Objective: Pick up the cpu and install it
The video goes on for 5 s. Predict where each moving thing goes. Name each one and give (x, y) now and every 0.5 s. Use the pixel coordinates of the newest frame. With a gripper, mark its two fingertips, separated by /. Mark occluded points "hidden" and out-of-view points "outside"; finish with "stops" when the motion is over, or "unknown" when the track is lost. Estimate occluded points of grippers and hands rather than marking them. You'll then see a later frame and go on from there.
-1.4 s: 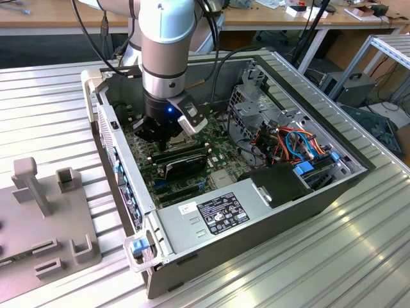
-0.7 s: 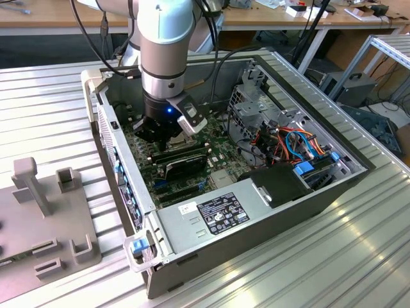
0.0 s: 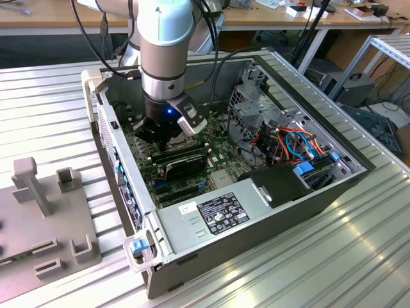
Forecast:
gripper: (163, 148)/(163, 148) (163, 148)/(163, 148) (163, 148)/(163, 148) (163, 149)/(163, 149) (164, 146)/(164, 146) (164, 145)/(164, 145) (166, 145)/(166, 145) (172, 143)/(172, 143) (178, 142)/(177, 142) (178, 138)/(178, 138) (179, 134)/(178, 134)

